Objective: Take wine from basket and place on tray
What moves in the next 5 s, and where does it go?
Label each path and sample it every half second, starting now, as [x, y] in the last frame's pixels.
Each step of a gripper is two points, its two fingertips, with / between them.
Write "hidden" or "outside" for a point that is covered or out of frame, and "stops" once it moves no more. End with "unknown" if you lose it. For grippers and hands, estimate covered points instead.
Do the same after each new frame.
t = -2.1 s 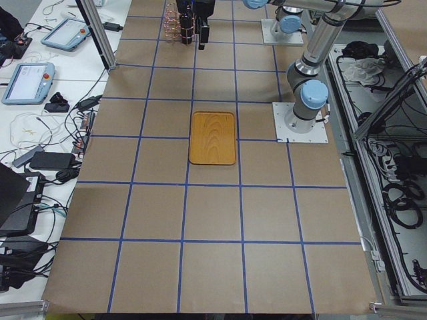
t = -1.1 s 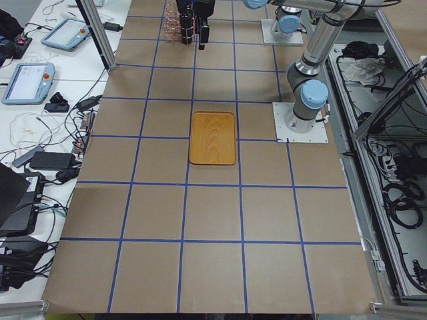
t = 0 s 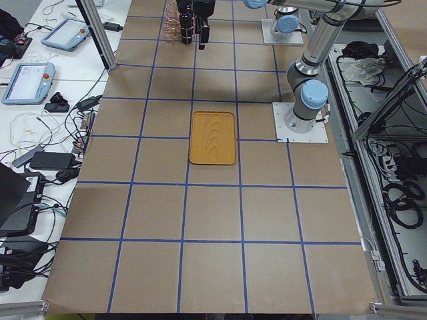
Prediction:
dark wine bottle: [187, 20] [187, 20] [187, 20] [187, 19] [187, 12] [189, 13] [195, 23] [199, 37] [202, 55] [203, 57] [204, 58]

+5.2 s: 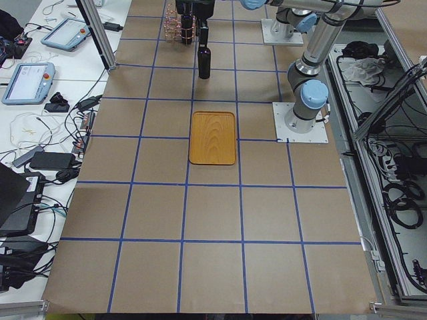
dark wine bottle: [204, 59] [204, 59] [204, 59] [204, 59] [204, 59] [205, 58] [203, 63] [207, 81] [211, 100] [215, 118] [216, 121]
black robot gripper: [202, 50]/[203, 45] [194, 49]/[195, 43] [193, 46]/[194, 41] [193, 42]/[194, 38] [200, 43]/[200, 38] [203, 42]/[203, 38] [202, 46]/[202, 43] [206, 65]/[206, 61] [210, 83]/[210, 80] [214, 102]/[214, 98] [213, 106]/[213, 100]

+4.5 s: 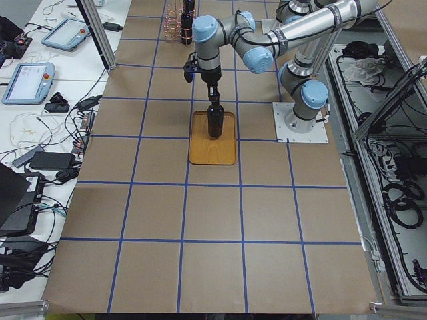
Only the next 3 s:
black robot gripper: [214, 103]/[214, 99] [213, 106]/[213, 100] [210, 99]/[211, 92] [203, 71]/[204, 66] [198, 59]/[198, 54] [192, 47]/[193, 42] [188, 39]/[189, 34]

